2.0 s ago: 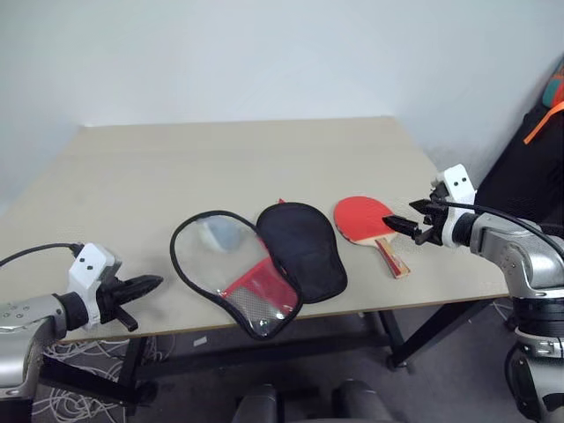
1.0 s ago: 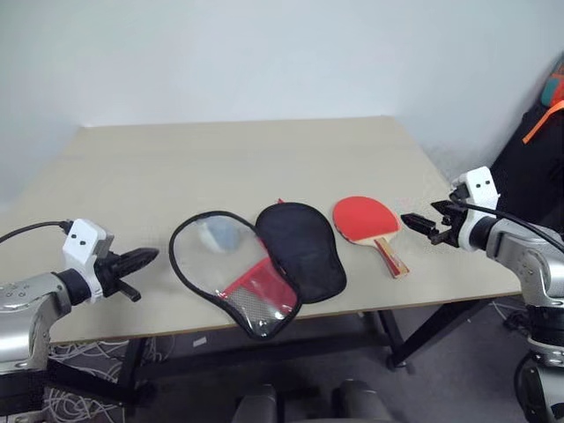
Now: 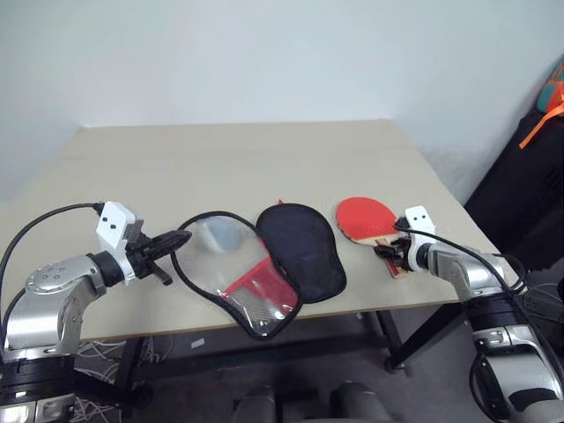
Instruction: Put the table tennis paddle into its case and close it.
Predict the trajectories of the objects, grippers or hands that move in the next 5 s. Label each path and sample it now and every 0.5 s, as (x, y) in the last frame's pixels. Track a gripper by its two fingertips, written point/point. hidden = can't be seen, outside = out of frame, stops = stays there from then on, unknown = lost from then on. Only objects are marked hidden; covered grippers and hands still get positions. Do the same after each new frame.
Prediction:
red table tennis paddle: (371, 229) (368, 211) (315, 222) (293, 234) (294, 239) (292, 239) (292, 239) (293, 239) (298, 239) (303, 240) (304, 240)
red and black paddle case: (261, 263) (258, 264) (257, 265) (256, 265) (256, 265) (253, 266) (259, 263) (271, 257) (293, 248) (304, 251) (305, 251)
left gripper: (192, 234)/(189, 232) (195, 237)/(192, 235) (200, 240)/(197, 238) (200, 245)/(197, 244) (201, 244)/(199, 243) (197, 241)/(194, 240) (202, 242)/(200, 241) (227, 252)/(224, 251) (272, 249)/(269, 248) (309, 274)/(299, 267) (308, 292)/(292, 281)
right gripper: (373, 249)/(389, 242) (368, 236)/(382, 232) (320, 246)/(334, 240) (299, 256)/(313, 250) (299, 261)/(314, 253) (292, 255)/(315, 243) (321, 240)/(341, 233) (359, 229)/(368, 226) (379, 226)/(382, 225) (375, 233)/(377, 231) (374, 235)/(376, 232)

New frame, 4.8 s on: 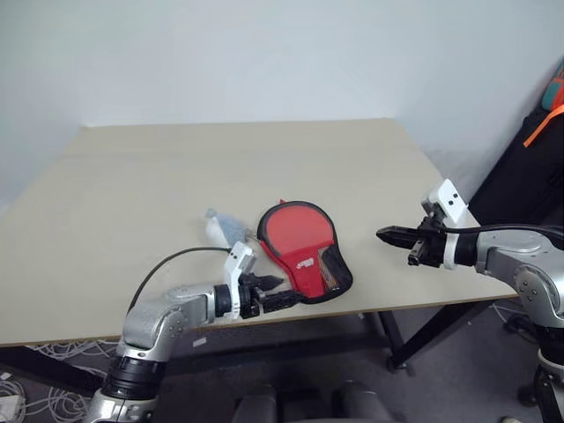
red table tennis paddle: (303, 240) (305, 240) (306, 241) (304, 241) (304, 241) (307, 241) (307, 241) (309, 242) (311, 244) (311, 270) (309, 289)
red and black paddle case: (304, 251) (306, 251) (308, 251) (305, 251) (305, 251) (309, 251) (309, 251) (310, 252) (312, 255) (311, 281) (309, 301)
blue and white plush keychain: (226, 231) (227, 231) (228, 231) (226, 231) (226, 231) (230, 231) (231, 231) (233, 232) (234, 233) (242, 240) (246, 247)
left gripper: (305, 295)/(285, 280) (313, 286)/(303, 282) (319, 278)/(314, 281) (310, 277)/(303, 281) (302, 276)/(292, 286) (307, 270)/(293, 287) (314, 263)/(296, 283) (313, 268)/(300, 282) (306, 280)/(303, 283) (301, 314)/(297, 314) (294, 340)/(289, 339)
right gripper: (376, 234)/(378, 232) (370, 236)/(373, 233) (365, 237)/(367, 235) (362, 239)/(364, 237) (358, 240)/(360, 238) (354, 241)/(356, 239) (350, 243)/(352, 241) (346, 239)/(348, 237) (343, 232)/(345, 229) (340, 234)/(343, 232) (338, 241)/(340, 238)

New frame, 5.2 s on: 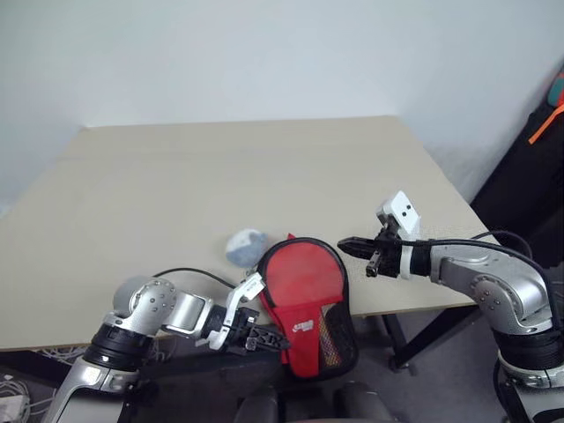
blue and white plush keychain: (246, 248) (247, 246) (246, 246) (246, 246) (247, 245) (246, 245) (248, 245) (250, 246) (249, 246) (247, 244) (242, 221)
left gripper: (291, 345)/(286, 343) (292, 341)/(288, 339) (264, 311)/(260, 310) (235, 239)/(213, 225) (241, 225)/(217, 212) (252, 217)/(228, 210) (258, 226)/(234, 220) (265, 235)/(239, 230) (260, 237)/(239, 237) (253, 235)/(237, 239) (247, 211)/(233, 216)
right gripper: (337, 245)/(339, 242) (342, 272)/(344, 270) (335, 266)/(337, 264) (316, 255)/(317, 252) (297, 250)/(299, 247) (277, 259)/(279, 256) (275, 262)/(278, 260) (274, 265)/(276, 263) stops

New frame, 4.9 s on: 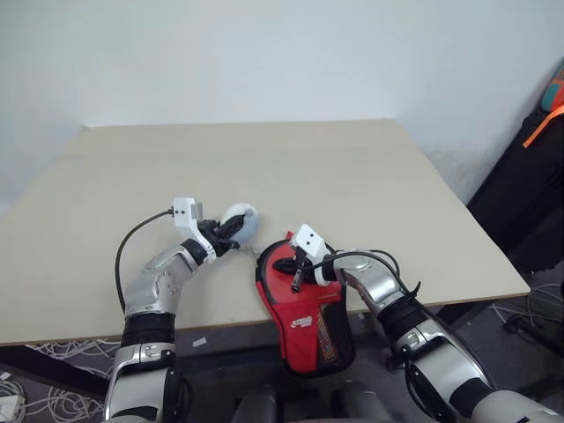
blue and white plush keychain: (240, 224) (253, 209) (285, 199) (298, 219) (307, 232) (307, 239) (307, 240) (307, 240) (306, 241) (302, 238) (300, 231)
left gripper: (245, 214)/(231, 219) (257, 201)/(243, 204) (291, 190)/(277, 192) (305, 213)/(291, 211) (320, 232)/(301, 218) (324, 226)/(305, 210) (290, 237)/(283, 231) (284, 250)/(280, 246) (287, 259)/(284, 256) (295, 263)/(292, 261) (304, 262)/(301, 259)
right gripper: (271, 266)/(274, 263) (271, 266)/(274, 263) (273, 266)/(276, 263) (294, 269)/(297, 267) (313, 268)/(316, 265) (326, 263)/(328, 260) (324, 250)/(330, 234) (307, 249)/(319, 224) (299, 247)/(312, 225) (297, 240)/(308, 228) (297, 232)/(305, 223)

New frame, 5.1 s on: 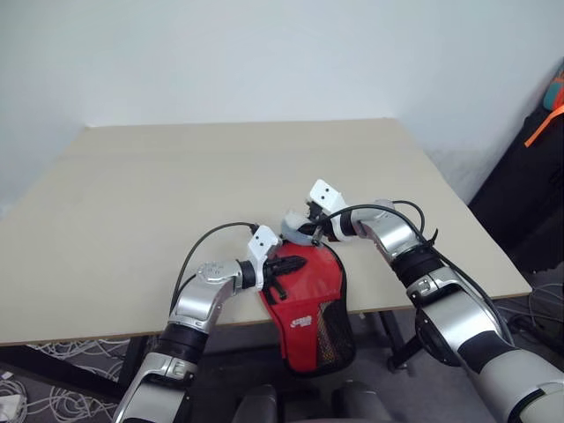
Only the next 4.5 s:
blue and white plush keychain: (300, 229) (308, 224) (326, 225) (352, 232) (376, 252) (384, 288) (396, 328) (406, 359) (395, 354) (385, 348)
left gripper: (307, 261)/(303, 258) (307, 259)/(304, 257) (308, 261)/(305, 259) (309, 263)/(306, 261) (312, 264)/(309, 262) (316, 265)/(312, 263) (317, 266)/(313, 263) (316, 266)/(312, 263) (290, 267)/(280, 254) (264, 267)/(248, 245)
right gripper: (297, 230)/(305, 221) (307, 224)/(314, 216) (325, 225)/(332, 218) (351, 232)/(357, 224) (375, 254)/(380, 244) (387, 290)/(389, 277) (403, 331)/(401, 314) (413, 361)/(409, 340) (375, 314)/(377, 288) (337, 267)/(345, 235)

